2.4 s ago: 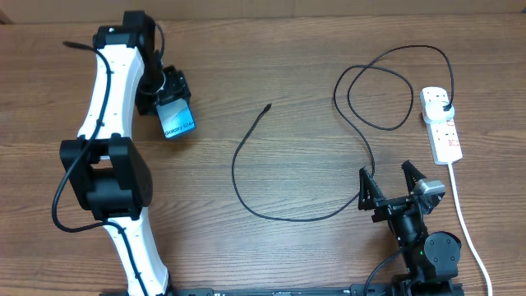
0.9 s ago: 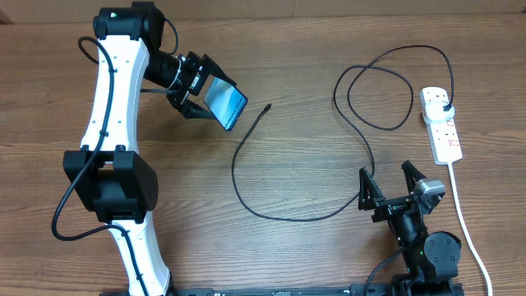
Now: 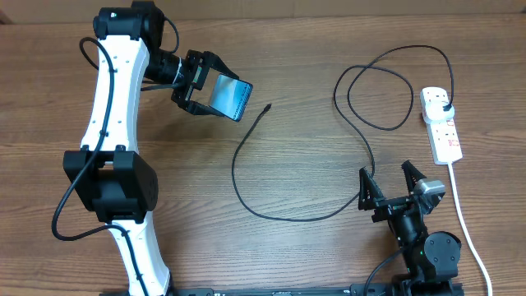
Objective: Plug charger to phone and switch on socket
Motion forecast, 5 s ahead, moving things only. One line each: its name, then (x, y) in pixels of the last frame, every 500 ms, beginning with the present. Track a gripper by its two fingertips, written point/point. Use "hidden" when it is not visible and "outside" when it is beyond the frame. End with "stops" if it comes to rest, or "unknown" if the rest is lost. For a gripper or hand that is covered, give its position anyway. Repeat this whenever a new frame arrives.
Galaxy smartphone: (227, 96) (220, 99) (214, 101) (209, 104) (209, 104) (209, 104) (208, 104) (208, 104) stops
robot's left gripper: (224, 110)/(236, 78) (214, 113)/(226, 83) (208, 115)/(221, 86) (203, 117)/(217, 89) (203, 116)/(217, 88) (203, 116)/(217, 88) (202, 116)/(216, 88) (201, 116)/(215, 88) stops
robot's right gripper: (365, 169)/(404, 163) (365, 169)/(404, 163) (362, 170)/(398, 164) (358, 173)/(393, 165) (347, 171)/(379, 162) (342, 165)/(371, 159) (332, 154)/(359, 153) (322, 143)/(344, 146) (322, 141)/(343, 147) (328, 131)/(343, 147) (325, 126)/(340, 143)

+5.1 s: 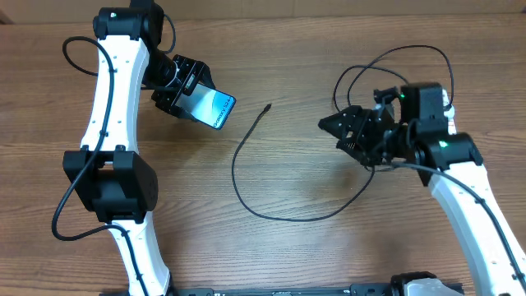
Galaxy smartphone: (204, 104) (204, 104) (204, 104) (204, 104) (204, 104) (205, 104) (209, 102) (215, 102) (221, 105) (227, 107) (228, 107)
robot's left gripper: (197, 116)/(212, 89) (197, 116)/(212, 89) (197, 116)/(212, 89) (197, 116)/(212, 89) (197, 116)/(212, 89) (199, 116)/(213, 89) (202, 114)/(213, 86) (211, 115)/(222, 88) (217, 117)/(229, 90) (221, 118)/(233, 91) (222, 118)/(234, 91)
robot's right gripper: (321, 125)/(338, 142) (303, 112)/(325, 125) (298, 107)/(319, 120) (289, 102)/(307, 114) (283, 100)/(298, 113) (278, 98)/(292, 111) (255, 87)/(264, 94) (238, 104)/(249, 112) (232, 107)/(244, 114) (231, 109)/(239, 114) (232, 108)/(234, 109)

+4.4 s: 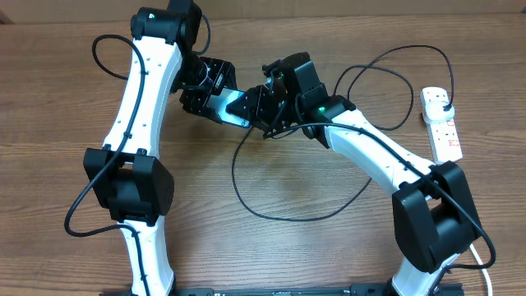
Galaxy smartphone: (227, 107) (228, 107) (248, 100) (274, 91) (294, 82) (293, 71) (292, 60) (295, 48) (288, 48) (279, 50) (279, 47)
robot's left gripper: (221, 118)/(233, 91) (222, 118)/(234, 91) (220, 124)/(236, 86) (216, 111)/(245, 80) (232, 100)/(263, 80) (247, 93)/(274, 75) (257, 66)/(279, 40) (267, 49)/(284, 23) (274, 45)/(286, 23) (275, 41)/(284, 24) (277, 37)/(281, 28)
robot's right gripper: (231, 109)/(240, 114) (232, 108)/(235, 110) (235, 109)/(235, 109) (264, 105)/(264, 105) (307, 95)/(307, 95) (308, 90)/(308, 90) (297, 67)/(297, 67) (297, 53)/(297, 53) (285, 59)/(285, 59) (277, 59)/(277, 59) (278, 57)/(278, 57)

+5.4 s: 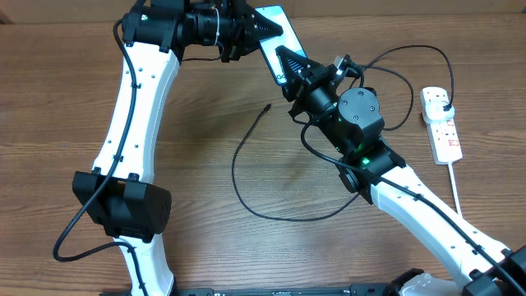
Galaxy smartphone: (280, 45) (269, 53) (242, 69) (223, 93) (209, 106) (198, 96) stops
robot's left gripper: (278, 34)/(280, 31) (279, 33)/(280, 32) (252, 58)/(252, 58) (194, 81)/(194, 81) (217, 93)/(218, 93) (195, 79)/(195, 79) (194, 81)/(194, 80) (194, 82)/(194, 82) (195, 83)/(195, 83) stops
robot's right gripper: (279, 55)/(279, 55) (274, 53)/(271, 68) (265, 80)/(269, 99) (279, 111)/(305, 128) (280, 144)/(304, 151) (258, 105)/(277, 112) (264, 107)/(273, 114) (261, 110)/(269, 116) (258, 111)/(264, 117) (261, 114)/(262, 115) (265, 114)/(265, 114)

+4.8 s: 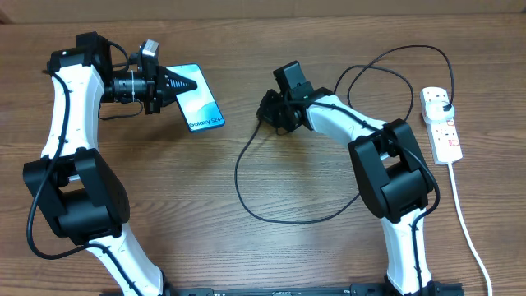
Galaxy smartphone: (196, 98) (195, 99) (196, 104) (196, 111) (202, 110) (224, 104) (224, 75) (231, 76) (237, 78) stops
black charger cable: (354, 129) (358, 130) (360, 130) (362, 131) (359, 137) (356, 141) (354, 138) stops
robot's left gripper: (195, 85)/(195, 85) (194, 87)/(195, 87) (196, 91)/(196, 91) (198, 97)/(198, 97) (205, 95)/(205, 95) (227, 88)/(227, 88) (227, 59)/(227, 59) (234, 59)/(234, 59) (240, 61)/(240, 61) stops
robot's right gripper: (262, 115)/(262, 115) (269, 121)/(269, 121) (267, 108)/(267, 108) (276, 123)/(276, 123) (268, 156)/(269, 156) (253, 172)/(253, 172) (248, 162)/(248, 162) (244, 156)/(244, 156) (243, 153)/(243, 153) stops

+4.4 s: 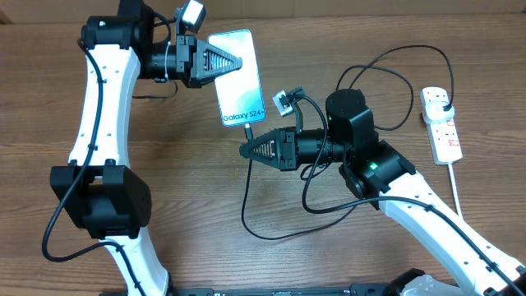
Galaxy smartphone: (237, 78) (236, 78) (236, 77) (239, 79) (242, 76) (242, 75) (242, 75) (242, 74) (242, 73) (245, 74) (247, 74)
robot's left gripper: (240, 61)/(240, 61) (240, 61)/(240, 61) (240, 61)/(240, 61) (245, 63)/(245, 63) (246, 60)/(246, 60) (246, 59)/(246, 59) (246, 58)/(246, 58) (246, 57)/(246, 57) (246, 57)/(246, 57) (249, 58)/(249, 58) (251, 58)/(251, 58)
robot's right gripper: (243, 149)/(243, 149) (243, 149)/(243, 149) (243, 149)/(243, 149) (243, 150)/(243, 150) (243, 150)/(243, 150) (244, 147)/(244, 147) (245, 149)/(245, 149) (254, 145)/(254, 145) (249, 148)/(249, 148) stops

